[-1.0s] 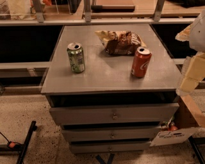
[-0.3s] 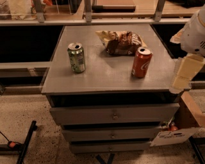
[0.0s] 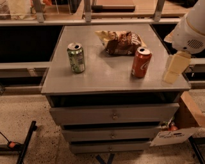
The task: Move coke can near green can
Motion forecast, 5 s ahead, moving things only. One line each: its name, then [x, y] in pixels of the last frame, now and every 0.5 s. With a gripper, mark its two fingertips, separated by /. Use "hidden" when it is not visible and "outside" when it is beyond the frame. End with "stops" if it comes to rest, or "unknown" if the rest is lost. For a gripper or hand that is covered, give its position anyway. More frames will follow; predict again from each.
red coke can: [141, 62] [141, 62] [141, 62] [141, 62] [140, 62] [136, 60] [129, 57] [120, 55] [108, 54] [101, 57] [98, 59]
robot gripper: [166, 84]/[165, 40] [158, 76]/[161, 36] [151, 72]/[156, 35] [144, 70]/[150, 39] [139, 68]/[144, 46] [134, 65]/[137, 49] [127, 62]/[131, 45] [118, 60]/[122, 43] [105, 60]/[109, 42] [99, 62]/[102, 45] [95, 65]/[99, 43]

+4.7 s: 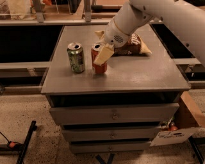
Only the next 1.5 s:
robot gripper: [96, 63]/[100, 46] [94, 65]/[98, 42] [91, 67]/[97, 37] [89, 68]/[96, 33]

